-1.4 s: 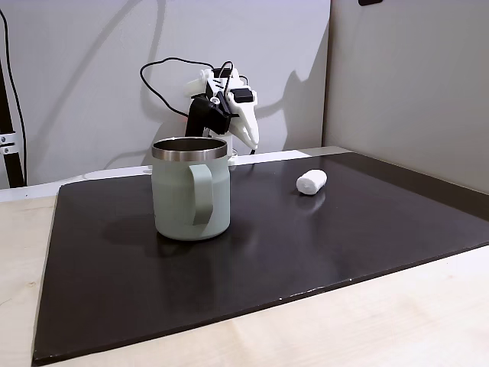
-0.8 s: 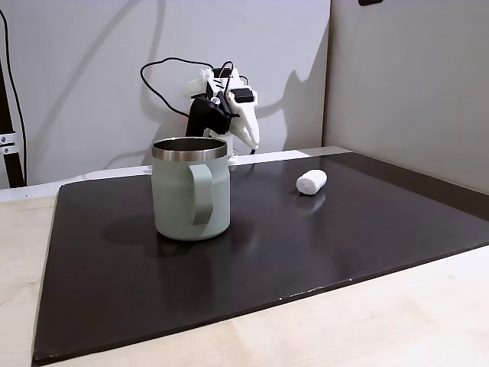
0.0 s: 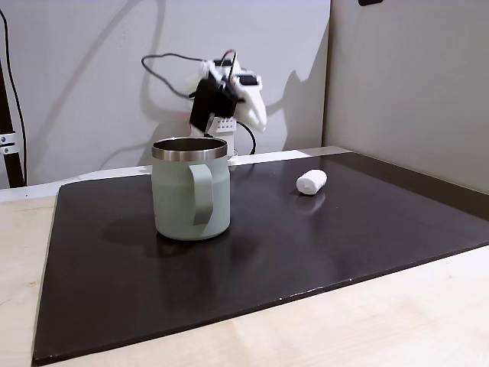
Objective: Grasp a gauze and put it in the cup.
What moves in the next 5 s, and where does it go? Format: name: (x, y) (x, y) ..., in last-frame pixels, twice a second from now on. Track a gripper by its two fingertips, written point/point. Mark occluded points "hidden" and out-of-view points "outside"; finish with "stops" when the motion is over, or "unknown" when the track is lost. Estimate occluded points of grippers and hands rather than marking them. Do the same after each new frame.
white gauze roll: (311, 182) (311, 182) (311, 182) (311, 182) (309, 182) (301, 171) (295, 130) (249, 97) (191, 83) (184, 99) (181, 105)
white robot gripper: (263, 131)/(258, 129) (287, 139)/(270, 137) (311, 148)/(282, 146) (327, 166)/(292, 161) (326, 186)/(294, 179) (311, 175)/(293, 173) (307, 138)/(286, 135) (264, 105)/(246, 103) (206, 91)/(198, 91) (202, 108)/(196, 105) (199, 111)/(194, 106)

